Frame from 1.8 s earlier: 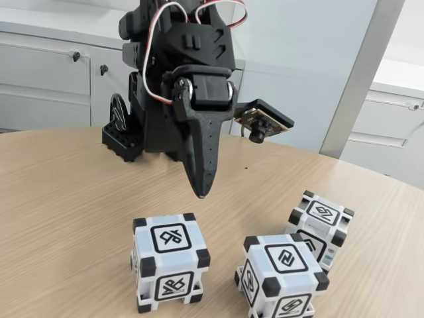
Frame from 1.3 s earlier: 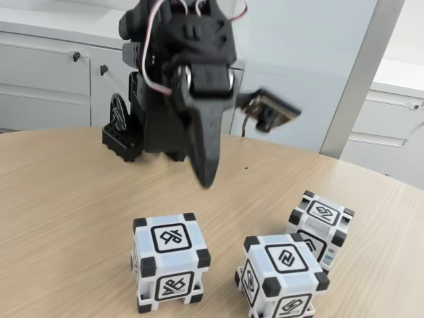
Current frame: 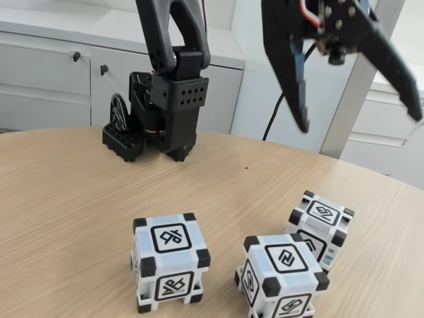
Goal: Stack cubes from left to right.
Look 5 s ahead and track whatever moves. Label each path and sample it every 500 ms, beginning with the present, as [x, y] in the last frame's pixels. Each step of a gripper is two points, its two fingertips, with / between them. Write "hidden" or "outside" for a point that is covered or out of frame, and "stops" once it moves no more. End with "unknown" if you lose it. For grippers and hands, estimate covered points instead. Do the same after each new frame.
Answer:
white cube with black corners and teal detail: [319, 231] [319, 231] [316, 230] [299, 226] [347, 159] [212, 125] [193, 148] [175, 171] [160, 190] [162, 191] [163, 196]
black robot gripper: [305, 131]/[419, 120] [272, 192]/[366, 225] [277, 214]/[365, 245] [270, 227]/[327, 259] [313, 170]/[396, 178] [189, 151]/[254, 164] [173, 166]/[231, 187] [157, 181]/[207, 210] [145, 194]/[189, 228] [146, 195]/[190, 229] [147, 196]/[193, 233]

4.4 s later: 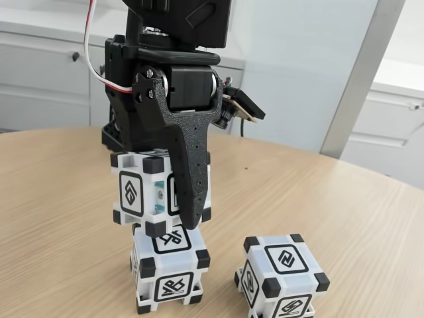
white cube with black corners and teal detail: [162, 191] [162, 192] [170, 213] stops
white cube with black corners and lightning symbol: [281, 279] [281, 279] [281, 279] [281, 279] [281, 279] [279, 277] [272, 270] [265, 262] [262, 257] [265, 253] [260, 176]
black robot gripper: [146, 195]/[190, 229] [146, 196]/[189, 231] [151, 197]/[205, 244] [148, 180]/[225, 220] [198, 150]/[288, 148] [249, 135]/[341, 98] [249, 187]/[311, 183] [250, 238]/[280, 268] [253, 252]/[272, 294] [253, 240]/[272, 278] [243, 166]/[267, 187]

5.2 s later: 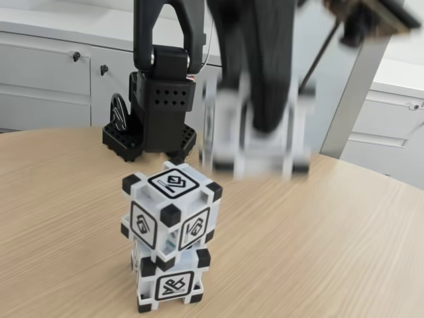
white cube with black corners and lightning symbol: [256, 126] [192, 80] [168, 93] [171, 113] [176, 115] [194, 121] [190, 140] [187, 153] stops
black robot gripper: [237, 120]/[265, 131] [184, 84]/[193, 89] [164, 98]/[167, 106] [166, 116]/[170, 128] [170, 118]/[176, 129] [185, 123]/[196, 135] [182, 136]/[197, 153] [182, 136]/[213, 146] outside outside [213, 70]/[219, 80]

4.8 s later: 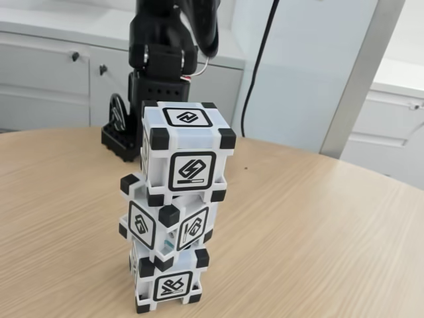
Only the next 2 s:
black robot gripper: [203, 45]/[210, 56] [226, 107]/[232, 115] [249, 169]/[254, 174] [208, 195]/[211, 199] [196, 195]/[199, 199]

